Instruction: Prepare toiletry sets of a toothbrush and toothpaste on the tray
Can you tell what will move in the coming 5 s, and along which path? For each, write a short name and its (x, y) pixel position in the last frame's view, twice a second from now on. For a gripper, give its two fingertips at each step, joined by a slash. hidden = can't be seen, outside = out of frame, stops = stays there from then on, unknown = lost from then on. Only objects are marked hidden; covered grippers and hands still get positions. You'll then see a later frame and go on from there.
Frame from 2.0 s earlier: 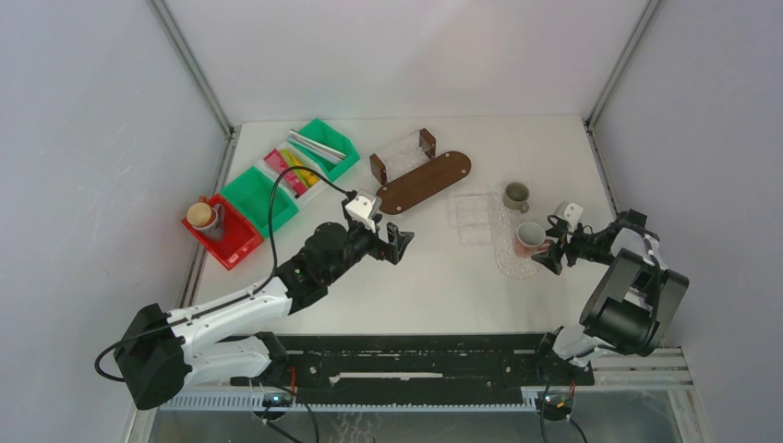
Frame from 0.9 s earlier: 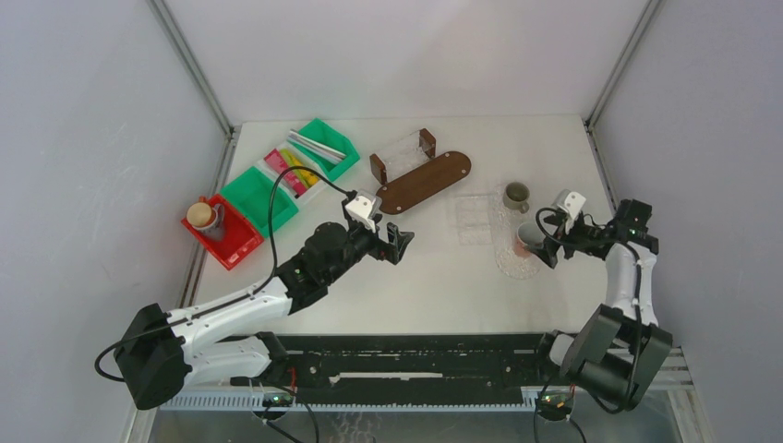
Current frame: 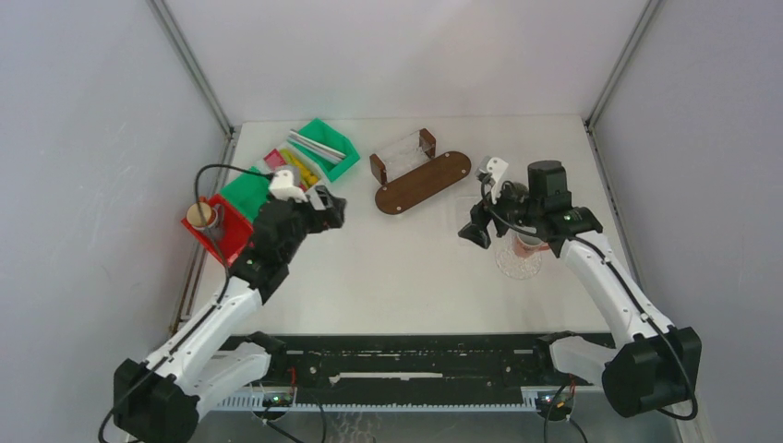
small orange mug: (202, 217) hidden (202, 217) (202, 217) (222, 209) (275, 190) (349, 202) (415, 251) (435, 266) stops
robot's left gripper: (313, 203)/(345, 200) (216, 198)/(237, 178) (197, 200)/(210, 191) (209, 212)/(213, 210) (209, 207)/(209, 207) (232, 185)/(232, 185) (359, 210)/(359, 210) (423, 273)/(423, 273) (437, 275)/(437, 275) (441, 272)/(441, 272) (441, 261)/(448, 271)
robot's right gripper: (460, 232)/(475, 208) (451, 239)/(466, 212) (450, 240)/(465, 212) (449, 241)/(464, 213) (450, 240)/(465, 212) (448, 243)/(463, 215) (452, 254)/(459, 227) (457, 275)/(452, 245) (449, 276)/(445, 251) (443, 265)/(442, 256) (443, 256)/(443, 256)

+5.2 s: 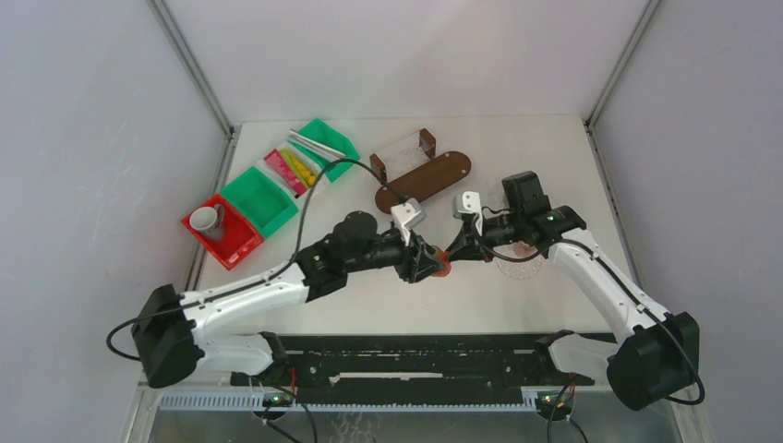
small orange mug: (438, 263) (437, 263) (436, 264) (432, 265) (423, 263) (423, 271) (423, 274) (423, 278) (439, 244) (457, 175) (454, 159)
robot's left gripper: (435, 251)/(445, 264) (406, 243)/(419, 249) (427, 256)/(430, 256) (428, 261)/(428, 261) (414, 257)/(414, 257) (414, 263)/(414, 263) (414, 266)/(414, 266) (409, 255)/(418, 260) (383, 239)/(402, 249) (356, 227)/(387, 237) (355, 229)/(386, 240)
robot's right gripper: (446, 254)/(446, 254) (447, 255)/(447, 255) (448, 255)/(448, 255) (446, 258)/(446, 258) (445, 267)/(444, 258) (442, 274)/(441, 262) (437, 273)/(436, 270) (437, 276)/(437, 273) (449, 255)/(449, 253) (470, 171)/(471, 169) (463, 164)/(465, 163)

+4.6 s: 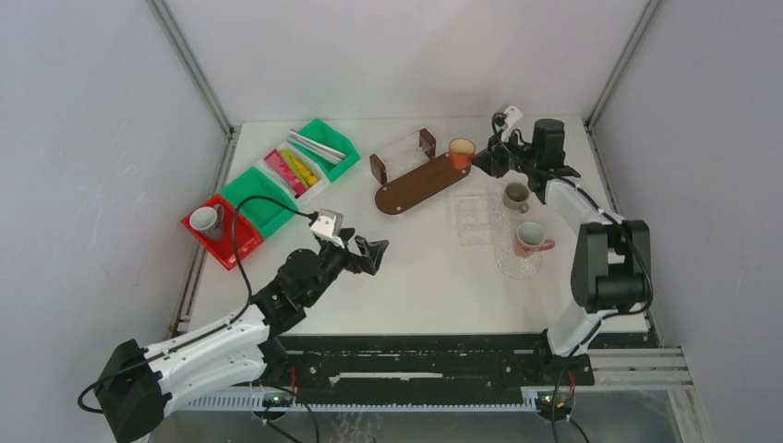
robot's left gripper: (355, 228)/(386, 239) (356, 230)/(386, 241) (355, 230)/(385, 240) (355, 229)/(385, 240) (354, 228)/(384, 238) (350, 228)/(381, 238) (321, 217)/(355, 221) (235, 199)/(271, 186) (211, 216)/(237, 203) (211, 213)/(223, 207) (218, 217)/(219, 217)
robot's right gripper: (471, 159)/(472, 158) (461, 165)/(463, 163) (463, 162)/(465, 161) (461, 165)/(466, 162) (462, 169)/(478, 161) (485, 148)/(499, 138) (469, 210)/(476, 191) (460, 222)/(465, 202) (454, 227)/(459, 206) stops

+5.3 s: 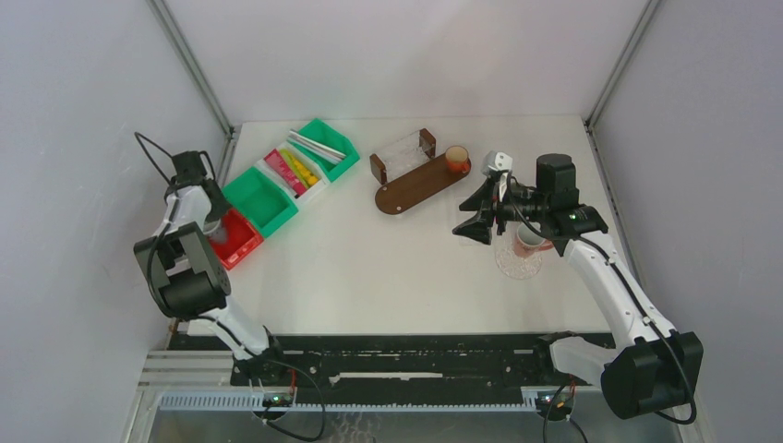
blue-grey mug: (212, 226) (206, 214) hidden (357, 220) (404, 244) (422, 259) (425, 264) stops
robot's left gripper: (219, 217)/(219, 217) (211, 194)/(211, 194) (275, 188)/(275, 188) (360, 221)/(360, 221) (405, 243)/(405, 243) (422, 266)/(422, 266) (425, 268)/(425, 268) (423, 246)/(433, 260) (380, 232)/(402, 243) (410, 251)/(421, 254) (416, 258)/(416, 258)
robot's right gripper: (452, 230)/(458, 208) (452, 230)/(458, 208) (450, 240)/(452, 216) (450, 255)/(447, 228) (451, 264)/(445, 236) (443, 269)/(437, 243) (435, 265)/(433, 257) (436, 258)/(436, 258) (442, 251)/(442, 251) (441, 251)/(441, 251) (438, 257)/(438, 257)

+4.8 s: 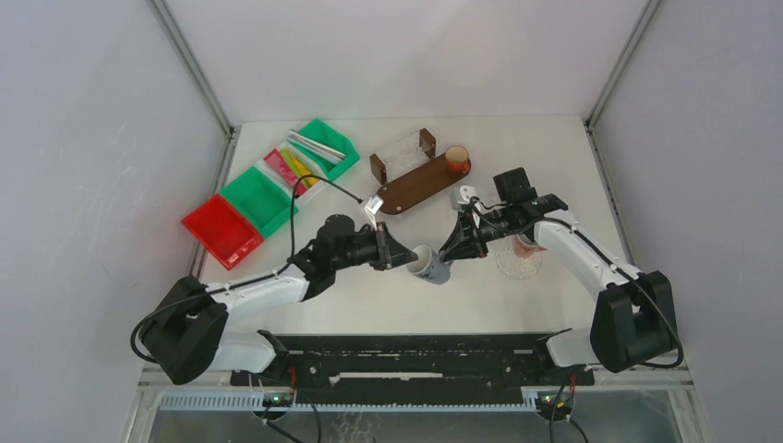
blue-grey mug: (428, 264) (419, 267) (414, 267) (410, 267) (415, 260) (419, 219) (403, 180) (401, 183) stops
robot's left gripper: (417, 256)/(417, 256) (409, 259)/(409, 259) (405, 256)/(405, 256) (400, 261)/(400, 261) (373, 234)/(394, 243) (338, 234)/(370, 239) (333, 232)/(365, 232) stops
robot's right gripper: (439, 254)/(439, 254) (435, 266)/(434, 256) (434, 273)/(431, 259) (428, 272)/(427, 269) (433, 269)/(432, 266) (435, 233)/(435, 230) (415, 186)/(416, 184) (409, 193)/(411, 192) (406, 194)/(408, 192) (403, 190)/(416, 178) (435, 183)/(448, 163)

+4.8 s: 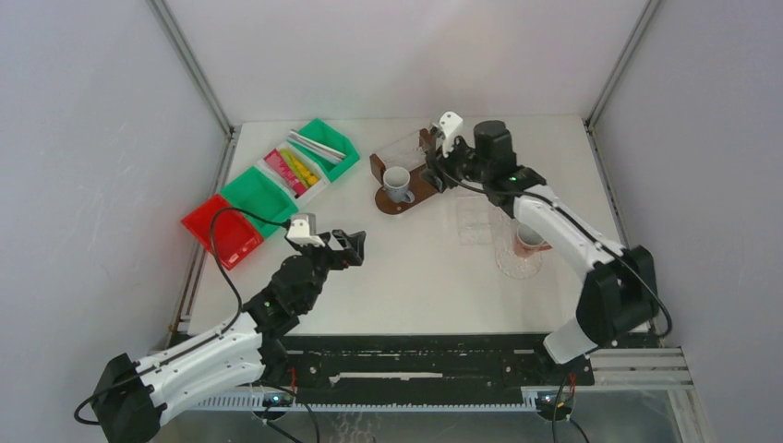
robot's left gripper: (330, 232)/(362, 231) (331, 241)/(363, 239) (325, 245)/(357, 241) (327, 225)/(359, 221) (334, 203)/(369, 202) (317, 142)/(356, 139) (290, 101)/(321, 88) (280, 143)/(300, 126) (282, 158)/(298, 142) (283, 174)/(298, 158) (285, 181)/(298, 166)
robot's right gripper: (421, 175)/(433, 161) (461, 205)/(473, 178) (461, 218)/(470, 187) (464, 221)/(472, 190) (458, 230)/(465, 196) (457, 231)/(465, 197) (465, 224)/(475, 194) (469, 221)/(479, 193) (465, 224)/(474, 196) stops

